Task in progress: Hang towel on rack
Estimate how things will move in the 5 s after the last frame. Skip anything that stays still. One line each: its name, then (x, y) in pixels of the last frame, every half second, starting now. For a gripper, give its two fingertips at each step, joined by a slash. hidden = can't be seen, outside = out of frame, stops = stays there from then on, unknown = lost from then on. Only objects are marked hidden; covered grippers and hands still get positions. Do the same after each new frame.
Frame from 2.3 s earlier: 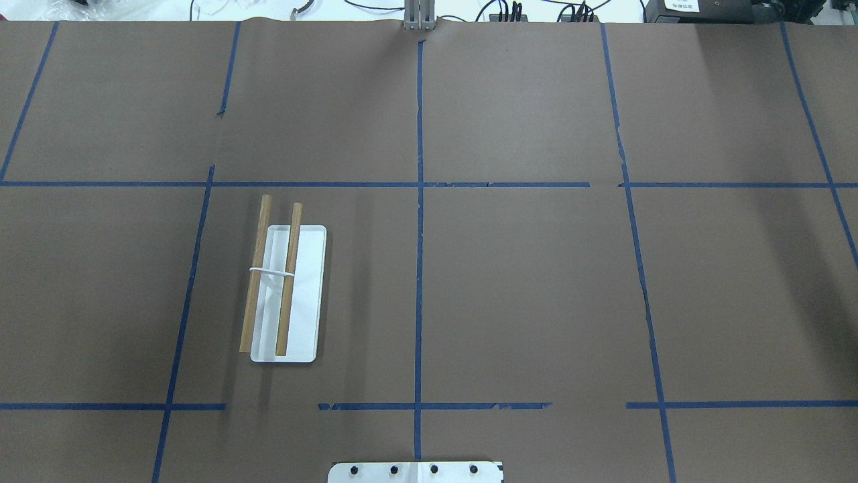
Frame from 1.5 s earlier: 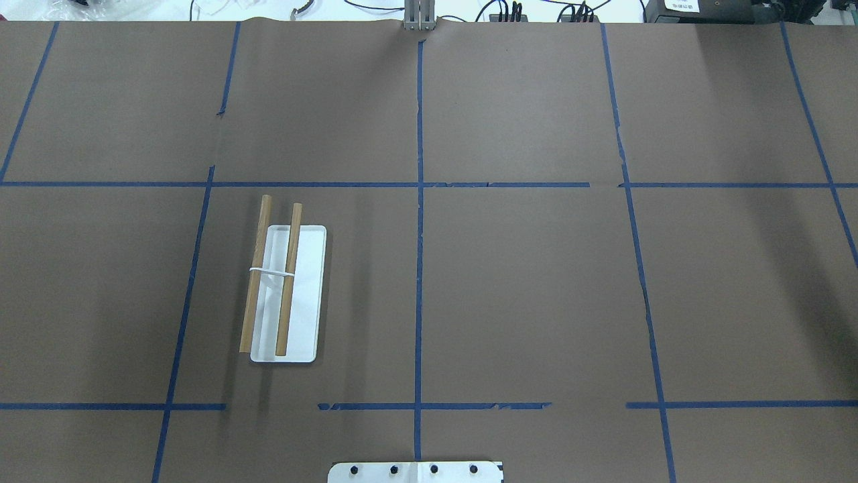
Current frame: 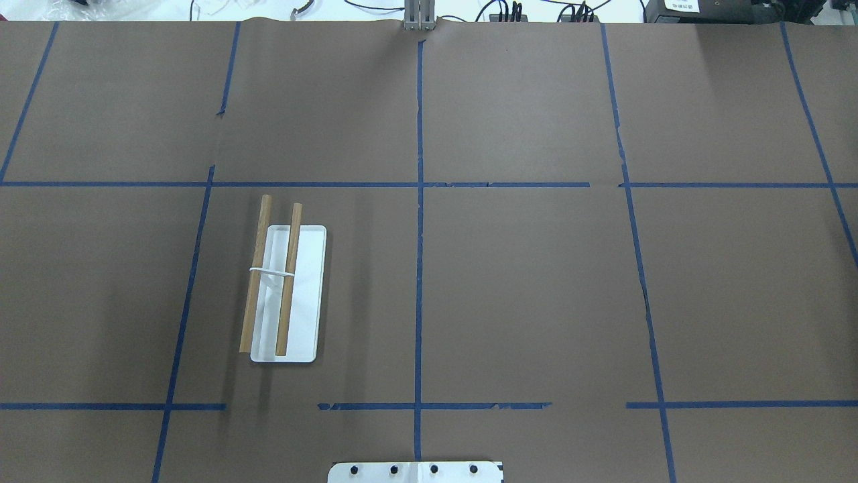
purple towel: hidden hidden hidden hidden hidden hidden hidden (767, 197) (582, 180) (495, 193) (409, 206)
robot's left gripper: outside outside outside outside outside outside outside outside outside (104, 141)/(139, 113) (225, 162)/(263, 128)
robot's right gripper: outside outside outside outside outside outside outside (818, 153)/(819, 153) (580, 118)/(581, 118) (419, 142)/(420, 142) (368, 144)/(369, 145)

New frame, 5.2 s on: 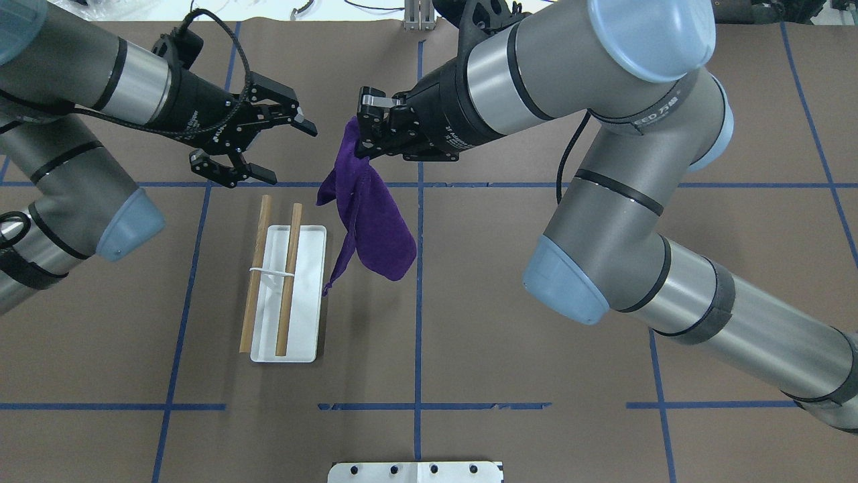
purple towel: (369, 212) (373, 214) (377, 225) (373, 219) (361, 230) (337, 252) (316, 266) (295, 280) (280, 288) stops
robot's left gripper: (273, 176)/(310, 133) (325, 184)/(358, 128) (347, 193)/(374, 144) (362, 175)/(363, 173) (351, 181)/(351, 180) (292, 238)/(293, 237) (175, 262)/(176, 262) (138, 251)/(139, 250) (134, 250)/(151, 227) (85, 215)/(109, 182) (0, 170)/(30, 156)
robot's right gripper: (361, 150)/(362, 151) (353, 160)/(355, 161) (352, 164)/(353, 164) (354, 164)/(355, 164) (366, 164)/(389, 166) (406, 155)/(459, 160) (420, 155)/(473, 161) (433, 155)/(484, 161) (461, 149)/(510, 157) (616, 122)/(657, 138) (740, 105)/(782, 114)

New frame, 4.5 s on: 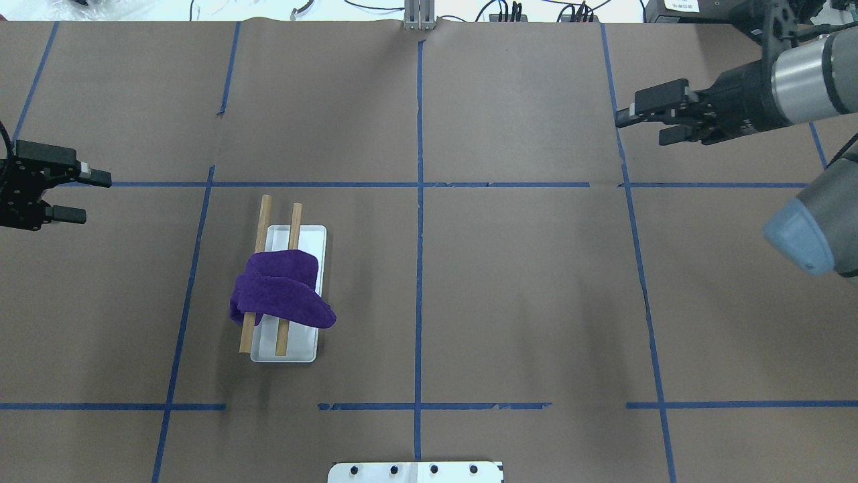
robot's left gripper: (84, 214)/(108, 182) outside/(28, 156) outside outside outside outside outside outside outside outside outside
robot's right gripper: (619, 121)/(659, 137) (742, 105)/(784, 114) (857, 120)/outside outside outside outside outside outside outside stops

